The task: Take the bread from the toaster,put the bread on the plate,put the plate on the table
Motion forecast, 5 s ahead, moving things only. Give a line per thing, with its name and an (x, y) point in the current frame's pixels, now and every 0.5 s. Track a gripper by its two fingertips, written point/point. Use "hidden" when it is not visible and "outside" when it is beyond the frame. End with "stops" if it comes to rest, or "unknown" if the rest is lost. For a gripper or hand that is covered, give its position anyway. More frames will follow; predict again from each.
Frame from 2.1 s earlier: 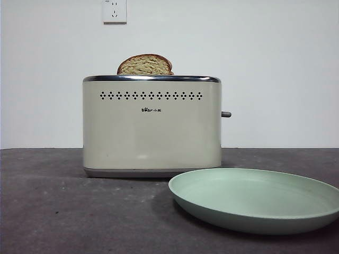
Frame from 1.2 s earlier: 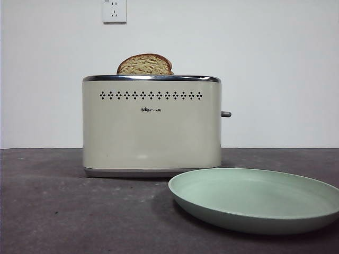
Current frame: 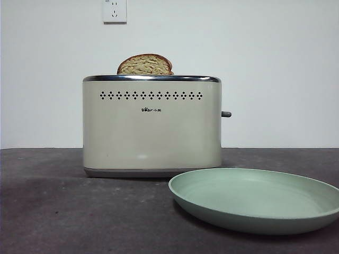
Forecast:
slice of bread: (146, 89) (146, 89) (146, 89) (146, 89) (146, 89) (146, 89) (146, 89) (146, 90) (144, 43) (121, 0) (80, 0)
left gripper: outside outside outside (56, 4)/(66, 0) (105, 19)/(122, 0) (132, 46)/(151, 34) (141, 59)/(154, 55) (147, 69)/(152, 70) (140, 17)/(145, 17) outside outside
right gripper: outside outside outside outside outside outside outside outside outside (332, 41)/(338, 52) (306, 100)/(336, 113)

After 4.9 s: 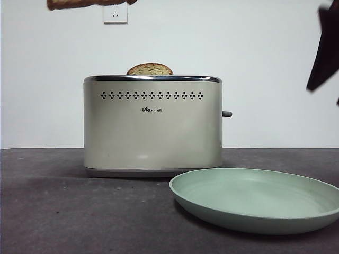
slice of bread: (86, 0) (58, 2) (45, 18) (49, 13) (74, 11) (121, 55) (154, 117) (157, 124) (157, 146) (150, 181) (144, 205)
pale green plate: (257, 201) (257, 201) (257, 201) (250, 201) (218, 189) (172, 155) (157, 147) (157, 142) (157, 151) (151, 185) (146, 210)
left gripper: outside outside outside outside outside (101, 17)/(112, 16) (141, 71)/(155, 64) (138, 79)/(164, 59) (148, 58)/(167, 41) outside outside
right gripper: (309, 90)/(338, 104) (296, 140)/(324, 151) (295, 184)/(314, 190) (295, 189)/(300, 191) (268, 166)/(273, 168) (232, 132)/(237, 134) (222, 123)/(228, 125) (222, 124)/(228, 125) (222, 131)/(227, 133) (216, 163)/(222, 165) (214, 178)/(224, 182)

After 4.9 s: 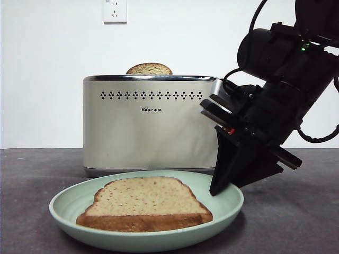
right gripper: (213, 194)/(219, 196) (217, 137)/(236, 145) (247, 5)/(265, 16) outside outside outside outside outside outside outside outside

